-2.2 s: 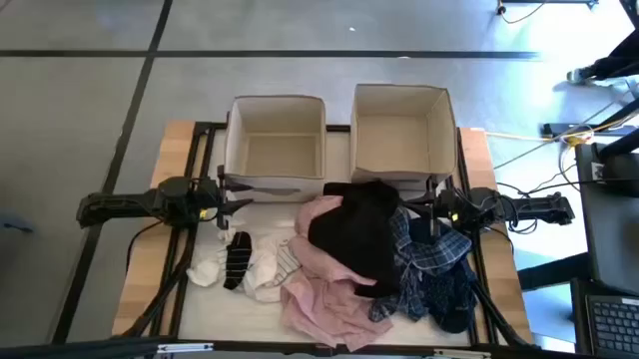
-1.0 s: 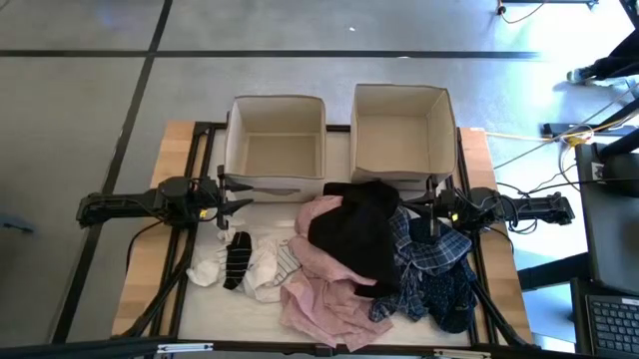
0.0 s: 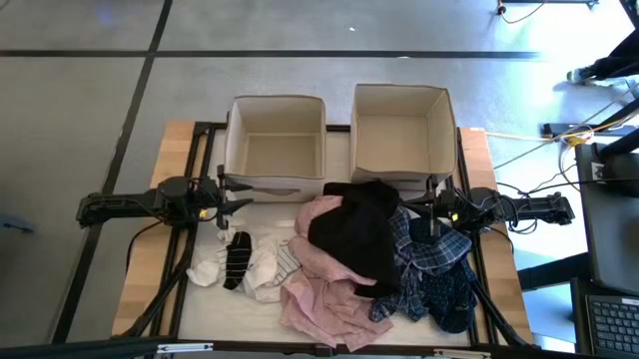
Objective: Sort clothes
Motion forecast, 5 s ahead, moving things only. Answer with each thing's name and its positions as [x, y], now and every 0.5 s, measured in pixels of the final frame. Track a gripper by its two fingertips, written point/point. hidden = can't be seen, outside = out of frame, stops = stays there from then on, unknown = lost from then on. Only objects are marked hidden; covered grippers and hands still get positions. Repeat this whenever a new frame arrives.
robot's left gripper: [253, 189]/[253, 199] [252, 187]/[252, 196] [250, 194]/[248, 203] [243, 193]/[240, 203] [276, 199]/[273, 212] [325, 215]/[324, 227] [348, 220]/[349, 231] [351, 226]/[354, 235] [351, 233]/[351, 243] [352, 230]/[352, 231] [363, 212]/[363, 213]

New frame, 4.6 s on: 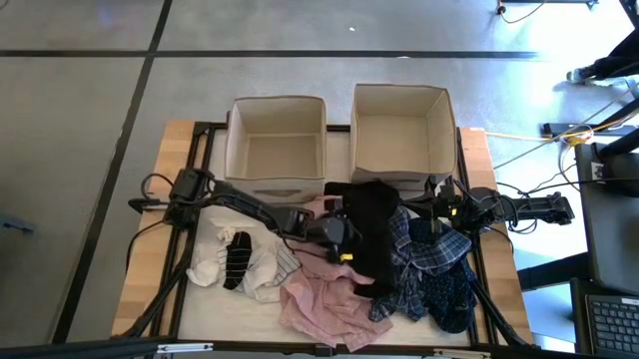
black garment: [362, 235] [365, 235] [365, 227] [347, 191] [327, 155] [297, 116] [276, 102] [271, 111] [275, 126] [283, 146] [283, 151]
robot's left gripper: [352, 226]/[352, 227] [365, 208]/[365, 209] [368, 181]/[368, 182] [342, 132]/[343, 133] [304, 82]/[305, 83] [240, 17]/[242, 18] outside outside [251, 41]/[252, 42] [277, 101]/[278, 102] [282, 140]/[283, 140]

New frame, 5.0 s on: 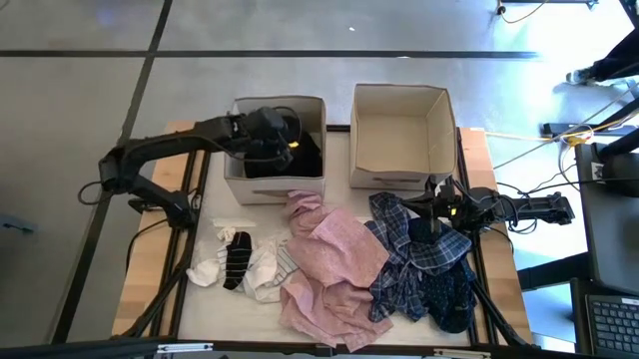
black sock with thin stripes: [238, 260] [238, 260] [238, 260] [238, 260] [238, 260] [238, 260] [238, 260] [238, 260] [238, 261] [242, 259] [261, 246]
robot's left gripper: [282, 140]/[283, 140] [283, 139]/[285, 141] [281, 130]/[288, 139] [289, 171]/[295, 182] [271, 219]/[277, 229] [247, 235]/[256, 243] [239, 238]/[248, 244] [241, 237]/[251, 242] [247, 240]/[251, 243] [255, 245]/[255, 245] [271, 240]/[271, 240]

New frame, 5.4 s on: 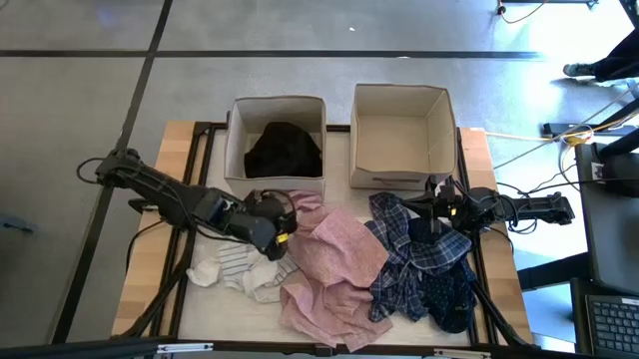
black sock with thin stripes: [277, 235] [288, 189] [286, 142] [273, 136] [272, 139] [271, 143] stops
robot's left gripper: [288, 223]/[288, 223] [299, 177]/[299, 177] [290, 123]/[290, 123] [275, 113]/[275, 113] [275, 123]/[275, 124] [277, 128]/[277, 129] [273, 128]/[281, 137] [284, 160]/[291, 171] [273, 216]/[280, 227] [244, 247]/[253, 254] [240, 251]/[249, 258]

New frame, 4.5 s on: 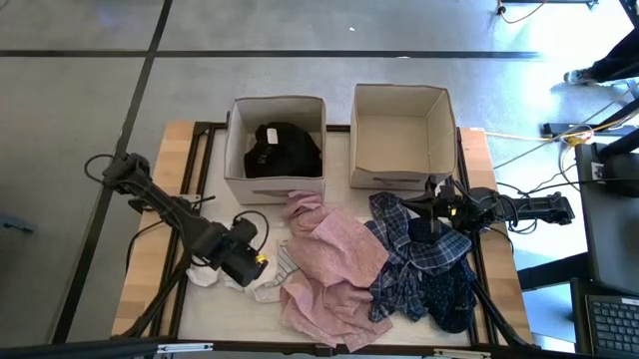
white striped sock: [237, 263] [237, 263] [237, 263] [237, 265] [239, 268] [249, 266] [272, 256] [293, 241] [308, 230] [312, 225] [311, 225]
plain white sock: [212, 271] [212, 271] [212, 271] [212, 272] [213, 275] [229, 272] [268, 261] [295, 246] [311, 235] [316, 230] [316, 229]
robot's left gripper: [244, 247]/[253, 254] [240, 251]/[249, 258] [239, 251]/[246, 259] [242, 259]/[244, 261] [244, 265]/[245, 266] [255, 266]/[255, 266] [275, 246]/[276, 246] [301, 236]/[301, 237] [314, 223]/[314, 224] stops
robot's right gripper: [402, 204]/[402, 203] [402, 204]/[402, 203] [400, 205]/[400, 204] [400, 205]/[400, 204] [400, 205]/[400, 204] [400, 205]/[400, 205] [402, 209]/[402, 208] [390, 213]/[389, 212] [359, 223]/[357, 213] [325, 231]/[322, 217] [319, 225]/[319, 224]

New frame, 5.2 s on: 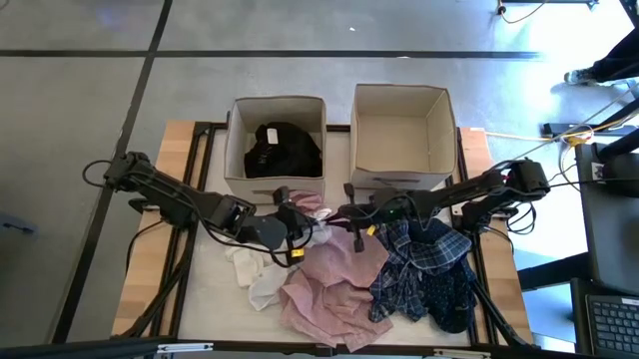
white striped sock: [310, 225] [316, 206] [300, 163] hidden [278, 147] stops
plain white sock: [316, 228] [324, 222] [319, 227] [316, 229] [316, 229] [316, 229] [316, 229] [316, 228] [326, 209] [326, 152] [314, 158]
robot's left gripper: [316, 220]/[316, 221] [316, 190]/[316, 191] [296, 140]/[297, 141] [286, 137]/[286, 138] [285, 139]/[291, 147] [275, 165]/[281, 175] [280, 205]/[283, 216] [275, 218]/[277, 229] stops
robot's right gripper: [323, 223]/[322, 222] [340, 220]/[340, 220] [350, 229]/[350, 229] [351, 230]/[351, 229] [351, 230]/[351, 229] [351, 229]/[351, 229] [348, 226]/[348, 225] [342, 220]/[342, 220] [335, 188]/[336, 187] [329, 131]/[329, 130] [304, 137]/[304, 136]

